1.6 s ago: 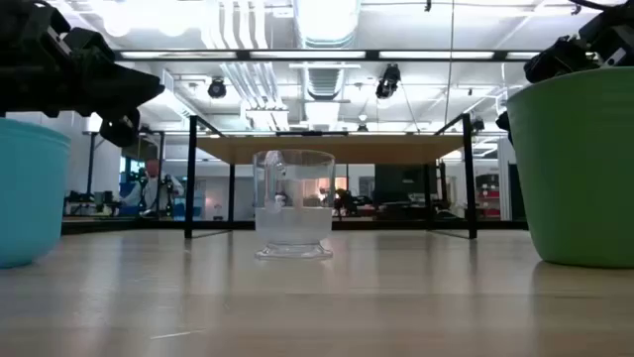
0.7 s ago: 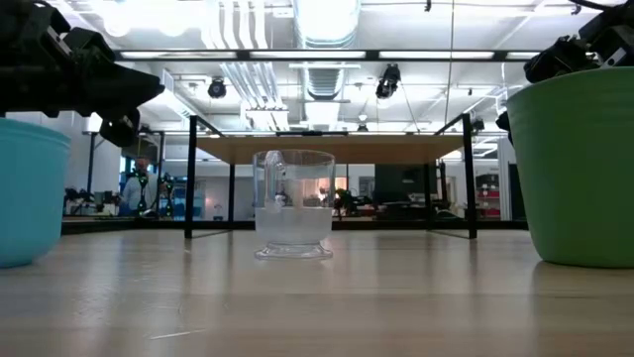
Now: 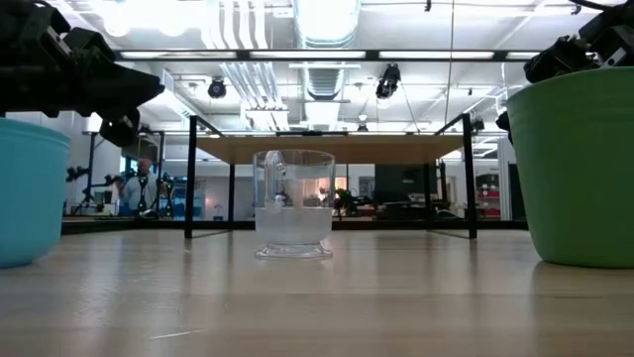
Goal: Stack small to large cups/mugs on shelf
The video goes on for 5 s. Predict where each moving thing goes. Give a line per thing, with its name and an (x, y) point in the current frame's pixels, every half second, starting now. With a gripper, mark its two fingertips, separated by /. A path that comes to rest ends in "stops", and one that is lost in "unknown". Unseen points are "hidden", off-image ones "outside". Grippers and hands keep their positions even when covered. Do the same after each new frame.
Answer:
green plastic cup: (592, 167) (592, 167) (592, 167) (592, 167) (592, 167) (592, 167) (592, 167) (592, 167) (588, 167) (563, 169) (515, 144)
robot's left gripper: (159, 96)/(156, 91) (159, 96)/(156, 91) (159, 96)/(156, 91) (161, 98)/(158, 93) (161, 81)/(158, 77) (149, 22)/(145, 17) outside outside outside outside outside
robot's right gripper: (499, 120)/(498, 122) (498, 116)/(497, 118) (497, 112)/(496, 114) (520, 37)/(518, 40) outside (535, 8)/(533, 10) (548, 56)/(544, 60) (565, 95)/(548, 110) (567, 97)/(550, 114) (527, 128)/(518, 135) (483, 109)/(483, 110)

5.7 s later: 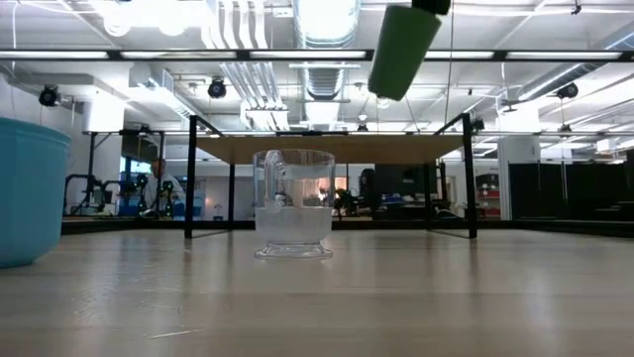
green plastic cup: (404, 52) (405, 85) (401, 83) (401, 85) (400, 88) (401, 91) (406, 98) (403, 102) stops
robot's left gripper: outside outside outside outside (308, 23)/(310, 21) (345, 65)/(348, 62) (355, 66)/(358, 64) (355, 67)/(358, 64) (355, 64)/(358, 61) (297, 22)/(298, 17) (279, 20)/(279, 14)
robot's right gripper: (409, 39)/(409, 39) (410, 77)/(410, 77) (407, 74)/(407, 74) (407, 77)/(407, 77) (408, 78)/(408, 78) (409, 80)/(409, 80) (414, 90)/(414, 90) (414, 88)/(415, 91) (405, 70)/(406, 73) (399, 2)/(400, 8) outside

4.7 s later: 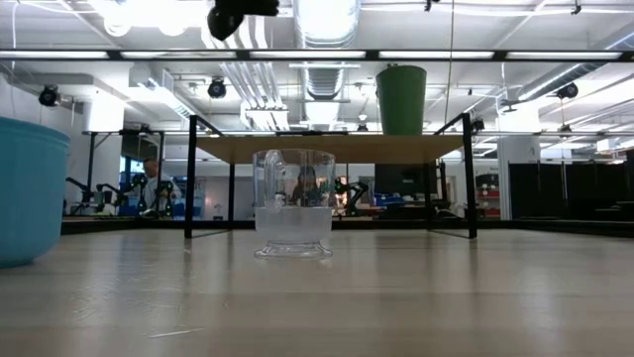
clear mug: (293, 203) (293, 203) (293, 203) (293, 203) (293, 203) (293, 203) (293, 203) (289, 190) (281, 118) (274, 55) (258, 78)
robot's left gripper: (275, 8)/(275, 3) (275, 29)/(276, 23) (286, 68)/(287, 60) (281, 95)/(283, 88) (275, 138)/(278, 133) (277, 154)/(279, 150) (276, 163)/(279, 159) (277, 169)/(277, 167) (277, 97)/(277, 97) (265, 53)/(265, 53) (241, 84)/(241, 84)
robot's right gripper: outside outside/(395, 5) outside outside outside outside outside stops

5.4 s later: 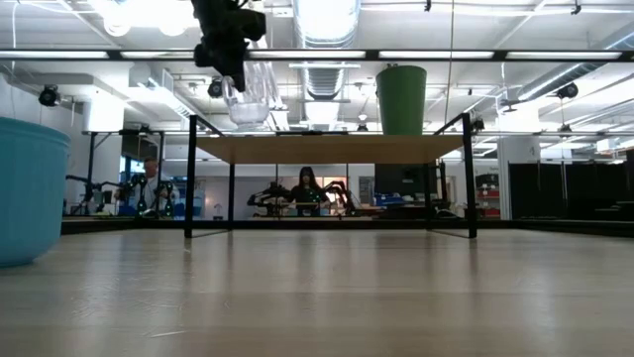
clear mug: (246, 96) (246, 102) (245, 105) (249, 109) stops
blue mug: (8, 192) (8, 192) (8, 192) (8, 192) (8, 192) (8, 192) (8, 192) (8, 192) (8, 192) (8, 192) (58, 147)
robot's left gripper: (244, 89)/(244, 89) (245, 99)/(245, 99) (245, 99)/(246, 99) (252, 96)/(255, 94) (244, 40)/(246, 36) (195, 6)/outside (120, 46)/(120, 38) (77, 72)/(74, 60) (22, 99)/(10, 87) (24, 136)/(9, 128) (42, 154)/(29, 147)

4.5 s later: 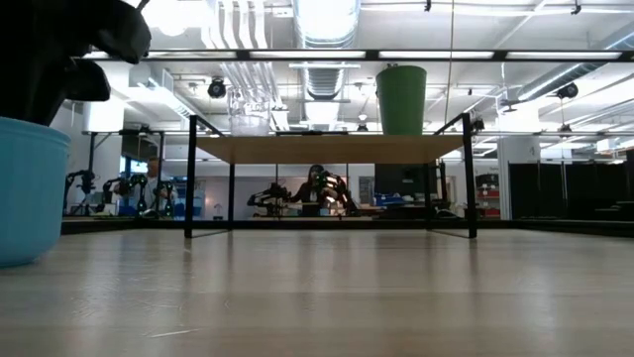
blue mug: (8, 192) (58, 147) (108, 102) (157, 58) (304, 39) (329, 85) (316, 96) (314, 100) (316, 101) (322, 102) (328, 104)
robot's left gripper: (24, 136)/(9, 128) (42, 154)/(29, 147) (37, 155)/(34, 154) (165, 60)/(165, 59) (284, 40)/(284, 40) (307, 76)/(307, 76) (296, 87)/(296, 87) (294, 92)/(294, 92) (300, 93)/(300, 93) (303, 98)/(303, 98) (306, 101)/(307, 101)

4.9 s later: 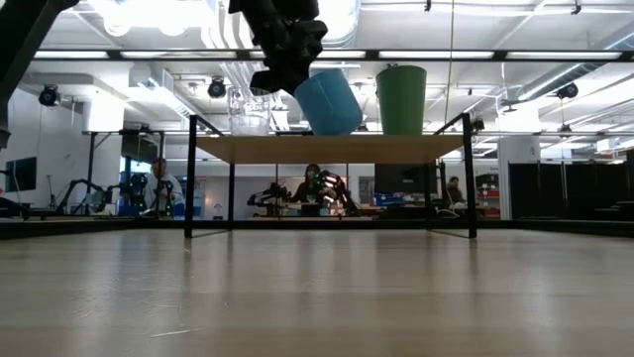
robot's left gripper: (308, 103)/(308, 103) (306, 98)/(308, 96) (312, 69)/(314, 66) outside outside outside outside outside (133, 14)/(132, 9) (133, 24)/(132, 19) (155, 46)/(154, 41)
robot's right gripper: outside outside outside outside outside outside outside outside outside outside outside/(535, 4)

